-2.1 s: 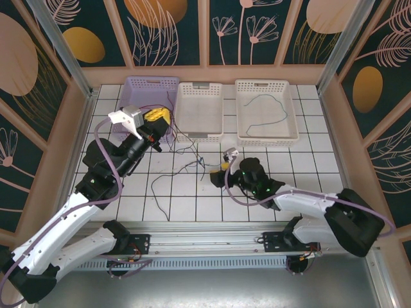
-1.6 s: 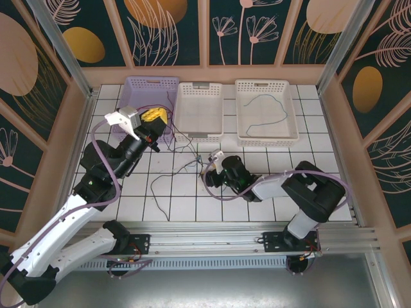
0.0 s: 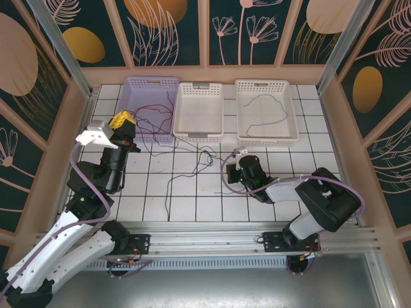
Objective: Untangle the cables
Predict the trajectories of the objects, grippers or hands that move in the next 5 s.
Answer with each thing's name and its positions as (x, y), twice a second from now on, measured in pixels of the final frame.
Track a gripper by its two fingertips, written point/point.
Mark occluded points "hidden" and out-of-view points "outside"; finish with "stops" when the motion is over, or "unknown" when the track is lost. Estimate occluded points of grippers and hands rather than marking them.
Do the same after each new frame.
black cable: (172, 151) (171, 153) (172, 155) (170, 154) (168, 154) (168, 154) (167, 154) (164, 153) (165, 153) stops
blue cable: (216, 166) (218, 169) (209, 170) (207, 168) (205, 166) (203, 165) (201, 164) (193, 164) (191, 163) (190, 161) (196, 159)
grey cable: (204, 157) (205, 161) (201, 164) (198, 162) (196, 160) (195, 160) (194, 160) (187, 160) (187, 159) (187, 159) (191, 157)
robot's left gripper: (126, 111)/(126, 111) (126, 109)/(126, 109) (139, 108)/(139, 108) (136, 108)/(136, 108) (135, 108)/(135, 108) (136, 109)/(136, 109) (135, 109)/(135, 109) (134, 105)/(134, 105) (142, 103)/(142, 103) stops
robot's right gripper: (229, 165)/(229, 165) (228, 172)/(233, 171) (215, 169)/(222, 166) (209, 171)/(215, 166) (210, 163)/(216, 159) (199, 166)/(204, 161) (201, 168)/(207, 163) (195, 165)/(200, 159) (192, 171)/(198, 164) (188, 163)/(193, 156) (194, 159)/(195, 159)

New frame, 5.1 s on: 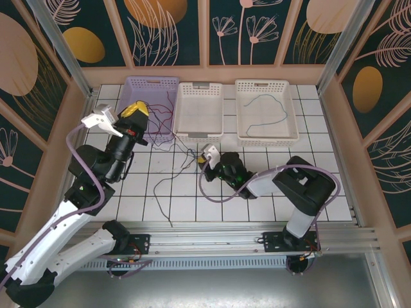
black cable: (168, 150) (168, 133) (162, 124) (170, 123) (179, 135) (187, 150) (193, 163) (194, 166) (195, 167) (202, 163) (213, 158)
blue cable: (197, 158) (222, 158) (222, 158) (245, 152) (249, 157) (233, 161) (216, 163) (209, 160) (207, 159) (214, 155) (227, 148)
grey cable: (192, 157) (209, 153) (230, 152) (234, 144) (241, 152) (239, 161) (234, 169) (231, 170) (230, 170) (234, 163) (241, 150)
robot's left gripper: (142, 102)/(142, 102) (111, 92)/(111, 92) (93, 83)/(93, 83) (90, 89)/(90, 89) (94, 102)/(94, 102) (97, 114)/(97, 114) (155, 125)/(155, 125) (160, 134)/(160, 134) (165, 136)/(165, 136) (166, 137)/(166, 137) (148, 129)/(148, 129)
robot's right gripper: (199, 159)/(200, 159) (236, 157)/(236, 157) (264, 157)/(265, 158) (298, 162)/(298, 162) (315, 175)/(315, 175) (312, 177)/(312, 177) (269, 151)/(278, 154) (219, 153)/(230, 150) (219, 158)/(229, 155) (226, 154)/(226, 154) (264, 138)/(264, 138)

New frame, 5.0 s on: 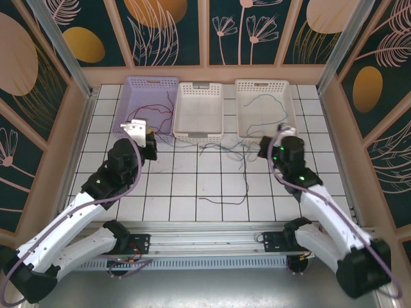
black cable: (213, 158) (198, 136) (191, 141) (180, 164) (175, 173) (174, 173) (172, 173) (172, 173) (174, 170) (183, 162) (184, 164)
blue cable: (227, 148) (256, 130) (229, 143) (193, 160) (178, 166) (177, 166) (177, 166) (177, 166) (179, 165) (187, 162) (188, 164)
grey cable: (241, 150) (278, 146) (258, 166) (232, 174) (220, 178) (219, 178) (219, 178) (218, 178) (218, 177) (219, 175) (218, 179)
robot's left gripper: (149, 130)/(149, 130) (118, 130)/(118, 130) (108, 131)/(108, 131) (113, 130)/(113, 130) (143, 138)/(143, 138) (130, 146)/(145, 138) (112, 147)/(129, 138) (112, 148)/(129, 139) (125, 148)/(140, 142) (150, 156)/(159, 151) (177, 164)/(182, 162)
robot's right gripper: (263, 138)/(263, 138) (315, 133)/(316, 133) (319, 140)/(319, 140) (310, 134)/(310, 134) (223, 158)/(234, 158) (180, 179)/(190, 173) (164, 181)/(172, 174) (165, 181)/(171, 175) (172, 179)/(172, 179) (184, 156)/(184, 156) (183, 155)/(183, 155)

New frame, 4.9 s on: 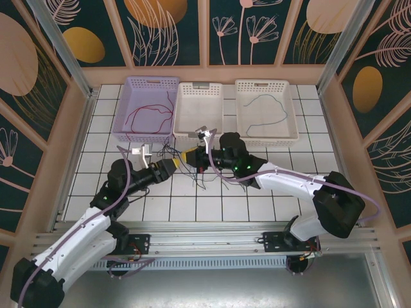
black cable: (184, 164) (184, 164) (182, 165) (178, 168) (158, 168) (170, 166) (184, 164) (186, 164) (186, 165) (185, 165) (176, 162)
blue cable: (188, 164) (188, 164) (193, 164) (207, 164) (175, 170) (162, 181) (190, 180) (194, 181) (191, 182) (188, 183) (200, 178)
grey cable: (218, 179) (217, 179) (211, 181) (198, 184) (179, 185) (174, 186) (192, 195) (195, 197) (194, 197) (192, 198) (206, 188)
robot's left gripper: (173, 163)/(178, 161) (178, 160)/(180, 159) (174, 160)/(174, 160) (165, 164)/(165, 164) (137, 152)/(137, 152) (167, 153)/(167, 153) (172, 144)/(172, 144) (175, 144)/(175, 144) stops
robot's right gripper: (183, 154)/(183, 154) (183, 159)/(184, 159) (204, 149)/(204, 149) (254, 139)/(254, 139) (291, 146)/(292, 146) (231, 158)/(239, 156) (204, 164)/(211, 159) (191, 174)/(198, 166) (197, 175)/(202, 165) (190, 182)/(194, 176) (185, 183)/(187, 180)

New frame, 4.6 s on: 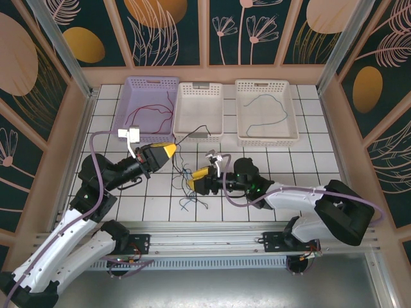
black cable: (185, 166) (174, 161) (162, 156) (160, 151) (171, 147) (182, 95) (187, 96) (200, 93) (186, 101) (192, 100) (200, 105)
blue cable: (187, 184) (203, 176) (220, 169) (239, 162) (260, 158) (253, 155) (244, 157) (241, 159) (240, 162) (238, 167) (236, 179)
grey cable: (192, 198) (210, 185) (228, 173) (244, 166) (260, 167) (248, 172) (245, 176) stops
robot's left gripper: (175, 146)/(175, 146) (174, 146)/(174, 146) (153, 136)/(153, 136) (114, 123)/(114, 123) (151, 120)/(151, 120) (168, 38)/(168, 38) (180, 28)/(180, 28) (191, 54)/(191, 54) (178, 50)/(178, 50) (185, 59)/(185, 59) (195, 73)/(195, 73)
robot's right gripper: (189, 182)/(193, 175) (185, 182)/(186, 181) (230, 159)/(230, 159) (266, 164)/(266, 164) (268, 147)/(268, 147) (257, 152)/(257, 152) (248, 153)/(249, 153) (245, 155)/(245, 155) (244, 158)/(244, 158) (241, 164)/(243, 164) (241, 165)/(241, 165)

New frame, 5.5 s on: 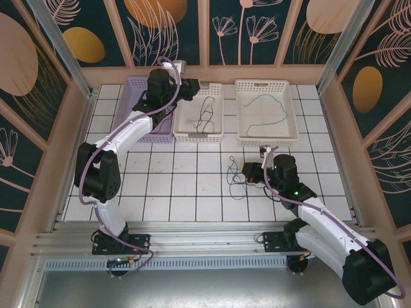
blue cable: (236, 179) (236, 179) (236, 179) (234, 172) (234, 163) (238, 157) (240, 150) (244, 146) (270, 132) (299, 115) (310, 107)
grey cable: (243, 176) (243, 176) (243, 176) (242, 177) (241, 179) (240, 184) (229, 193) (228, 188) (215, 170) (200, 151) (191, 142)
robot's left gripper: (195, 81)/(198, 81) (191, 88)/(201, 89) (197, 132)/(210, 132) (204, 155)/(217, 156) (217, 169)/(229, 170) (221, 174)/(232, 174) (226, 181)/(233, 181) (230, 184)/(230, 184) (203, 160)/(203, 160) (166, 147)/(166, 147) (128, 132)/(128, 132)
robot's right gripper: (241, 165)/(242, 165) (241, 168)/(247, 168) (237, 179)/(244, 181) (239, 191)/(239, 191) (234, 166)/(234, 166) (239, 153)/(239, 153) (243, 141)/(243, 141) (246, 138)/(246, 138) (292, 114)/(292, 114) (330, 87)/(330, 87) (358, 85)/(358, 85)

